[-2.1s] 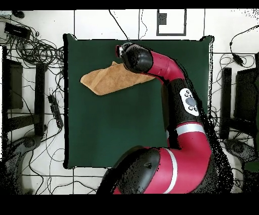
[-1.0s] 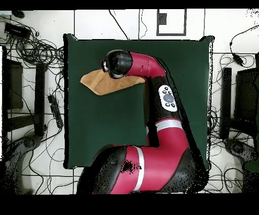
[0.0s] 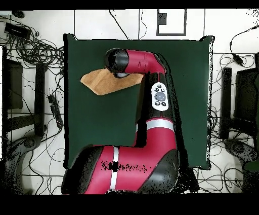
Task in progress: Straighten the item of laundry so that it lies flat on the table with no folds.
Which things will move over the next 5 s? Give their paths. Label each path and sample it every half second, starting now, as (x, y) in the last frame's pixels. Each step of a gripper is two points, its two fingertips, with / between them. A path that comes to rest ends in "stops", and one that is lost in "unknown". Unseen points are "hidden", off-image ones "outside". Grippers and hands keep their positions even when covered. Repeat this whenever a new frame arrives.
gripper: (118, 67)/(126, 65) (121, 60)/(129, 58) (121, 52)/(129, 50) (123, 53)/(131, 52) (123, 57)/(131, 55) (121, 62)/(129, 60) (120, 63)/(127, 62) (120, 63)/(127, 62) (119, 63)/(127, 62) (117, 59)/(125, 58) (117, 60)/(125, 59)

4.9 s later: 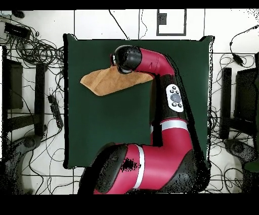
gripper: (117, 59)/(125, 58) (117, 62)/(124, 61) (117, 63)/(124, 62) (114, 63)/(121, 62) (113, 61)/(121, 60) (113, 61)/(120, 59) (115, 60)/(115, 60) (115, 60)/(115, 60) (119, 51)/(119, 51) (128, 33)/(128, 33) (129, 28)/(129, 28)

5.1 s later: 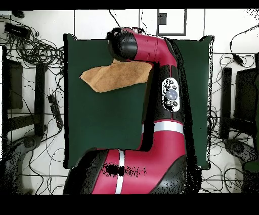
gripper: (128, 32)/(128, 32) (122, 60)/(122, 60) (122, 59)/(122, 59) (123, 50)/(123, 50) (119, 51)/(126, 50) (118, 51)/(126, 50) (117, 52)/(125, 51) (116, 55)/(124, 54) (114, 58)/(122, 57) (113, 62)/(121, 61) (113, 69)/(120, 67)

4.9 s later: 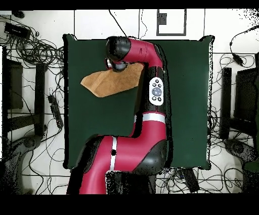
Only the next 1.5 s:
gripper: (113, 65)/(120, 64) (113, 71)/(120, 69) (117, 70)/(117, 70) (117, 70)/(117, 70)

